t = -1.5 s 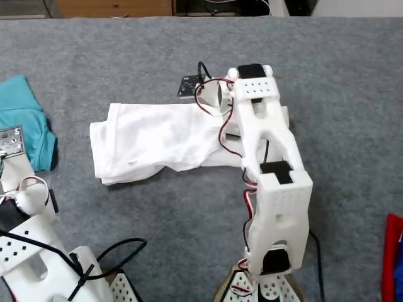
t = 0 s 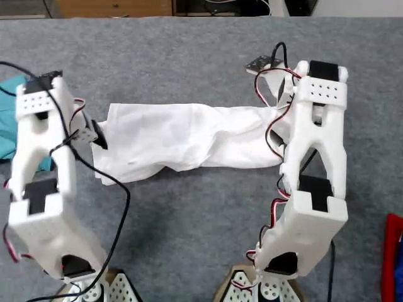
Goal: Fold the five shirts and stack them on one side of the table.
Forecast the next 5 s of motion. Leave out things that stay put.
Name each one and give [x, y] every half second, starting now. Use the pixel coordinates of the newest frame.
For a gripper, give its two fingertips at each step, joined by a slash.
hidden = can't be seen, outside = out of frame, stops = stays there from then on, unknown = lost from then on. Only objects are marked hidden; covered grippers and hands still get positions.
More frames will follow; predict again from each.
white shirt: [188, 140] [187, 140] [185, 140] [179, 140] [183, 137] [202, 132] [219, 129] [225, 133] [230, 136] stops
left gripper: [106, 149]/[77, 155] [105, 150]/[86, 155] [103, 151]/[96, 154] [101, 142]/[96, 144] [125, 133]/[120, 134] [190, 127]/[185, 127] [247, 122]/[238, 121] [270, 118]/[244, 120] [264, 108]/[233, 111] [192, 101]/[185, 100] [188, 122]/[183, 121]
right gripper: [280, 142]/[285, 143] [280, 142]/[285, 143] [280, 142]/[285, 143] [281, 127]/[286, 128] [294, 116]/[300, 117] [325, 118]/[331, 120] [351, 120]/[356, 122] [353, 121]/[359, 123] [341, 118]/[347, 120] [283, 107]/[289, 109] [258, 113]/[264, 113]

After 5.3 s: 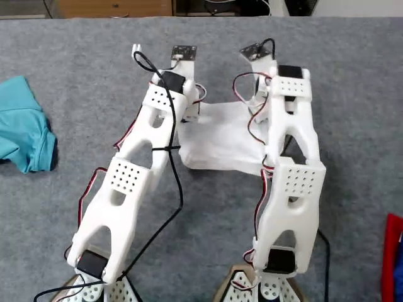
white shirt: [230, 137] [230, 136] [230, 136] [230, 136] [230, 136] [230, 135] [229, 131] [225, 115] stops
left gripper: [188, 122]/[183, 121] [190, 120]/[184, 119] [191, 117]/[184, 116] [175, 140]/[169, 138] [168, 155]/[162, 154] [163, 153]/[157, 152] [156, 154]/[150, 153] [147, 165]/[141, 164] [141, 176]/[135, 174] stops
right gripper: [259, 121]/[265, 122] [259, 132]/[264, 133] [258, 142]/[263, 144] [258, 172]/[265, 174] [253, 164]/[278, 177] [254, 162]/[269, 170] [256, 153]/[266, 158] [259, 128]/[266, 129] [259, 127]/[266, 129] [262, 116]/[281, 133] [252, 128]/[265, 138]

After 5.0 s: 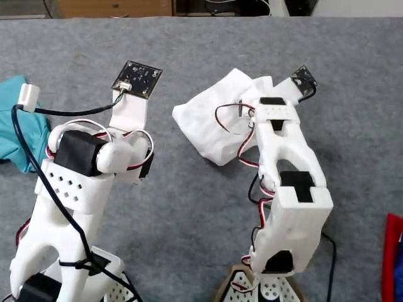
white shirt: [227, 114] [225, 109] [241, 114] [323, 128] [384, 174] hidden [402, 233] stops
grey felt mat: [201, 159] [198, 151] stops
folded red shirt: [395, 259] [390, 250] [389, 246] stops
folded blue shirt: [401, 266] [398, 252] [396, 248] stops
left gripper: [140, 178]/[133, 177] [140, 178]/[133, 177] [140, 178]/[133, 177] [134, 185]/[127, 183] [131, 187]/[125, 186] [131, 187]/[125, 186] [131, 188]/[125, 187] [122, 183]/[116, 181] [101, 158]/[95, 158] [109, 159]/[102, 160] [125, 193]/[119, 192]
right gripper: [252, 128]/[265, 138] [256, 126]/[261, 129] [277, 123]/[282, 126] [359, 120]/[364, 125] outside outside outside outside [310, 96]/[317, 98] [262, 115]/[269, 117] [280, 148]/[286, 151]

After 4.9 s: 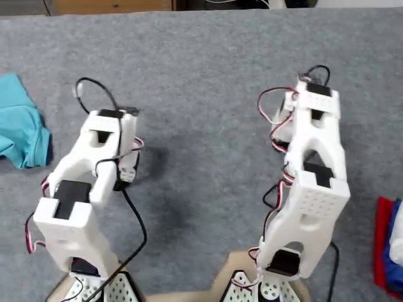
white shirt: [402, 235] [402, 239] [402, 241] [402, 245] [402, 249] stops
teal shirt: [13, 124] [14, 127] [15, 129] [15, 129] [15, 130] [15, 130] [15, 130] [16, 130] [41, 142] [100, 156] [139, 164]
grey felt mat: [197, 149] [199, 151] [200, 153] [200, 154] stops
folded red shirt: [390, 246] [392, 247] [394, 248] [394, 250] [395, 253] stops
folded blue shirt: [397, 249] [398, 250] [399, 251] [400, 254] [401, 257] stops
left gripper: [122, 189]/[116, 189] [137, 208]/[130, 206] [139, 198]/[133, 196] [125, 166]/[119, 166] [120, 167]/[113, 168] outside outside [3, 142]/[0, 145] [81, 122]/[74, 124] [142, 149]/[135, 149] [145, 159]/[122, 166]
right gripper: [277, 147]/[283, 150] [292, 152]/[298, 154] [288, 144]/[293, 146] [273, 147]/[279, 148] [271, 161]/[277, 163] [242, 132]/[249, 132] [230, 130]/[236, 129] [227, 136]/[233, 135] [260, 143]/[266, 142] [292, 156]/[298, 157] [285, 157]/[292, 158]

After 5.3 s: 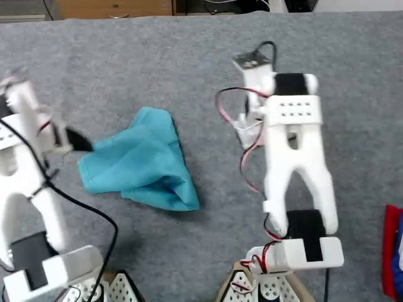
teal shirt: [145, 162] [145, 162] [145, 162] [145, 162] [145, 162] [144, 162] [142, 161] [137, 159] [121, 161] [107, 168] [108, 167]
left gripper: [93, 150]/[48, 167] [93, 176]/[55, 199] [74, 185]/[68, 187] [63, 165]/[50, 172] [86, 159]/[61, 171] [93, 155]/[71, 163] [83, 149]/[70, 154] [65, 141]/[59, 143] [39, 133]/[34, 136] [29, 131]/[23, 135] [29, 131]/[23, 135]
right gripper: [248, 147]/[254, 146] [227, 138]/[234, 137] [225, 140]/[231, 138] [219, 142]/[225, 140] [209, 144]/[215, 142] [208, 143]/[214, 140] [208, 143]/[214, 140] [207, 141]/[213, 139] [179, 134]/[186, 131] [137, 128]/[147, 123] [152, 129]/[157, 126]

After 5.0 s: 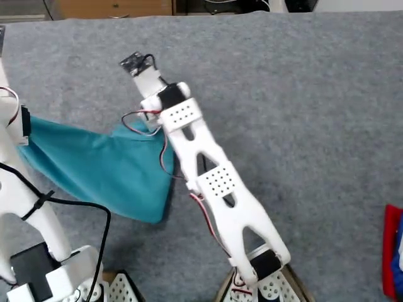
teal shirt: [108, 167] [118, 149] [141, 99] [158, 86] [166, 80] [162, 94] [166, 130] [164, 132] [161, 136] [161, 137] [163, 135]
left gripper: [29, 131]/[23, 135] [30, 130]/[24, 134] [19, 94]/[13, 97] [18, 72]/[12, 75] [36, 67]/[30, 70] [52, 81]/[46, 84] [66, 103]/[61, 106] [67, 106]/[62, 109] [71, 116]/[65, 120] stops
right gripper: [152, 129]/[157, 126] [178, 92]/[183, 89] [214, 33]/[223, 31] [240, 3]/[250, 1] [241, 9]/[250, 7] [233, 47]/[241, 45] [234, 92]/[245, 88] [229, 101]/[258, 91] [200, 104]/[230, 98] [204, 125]/[217, 122] [218, 105]/[225, 103]

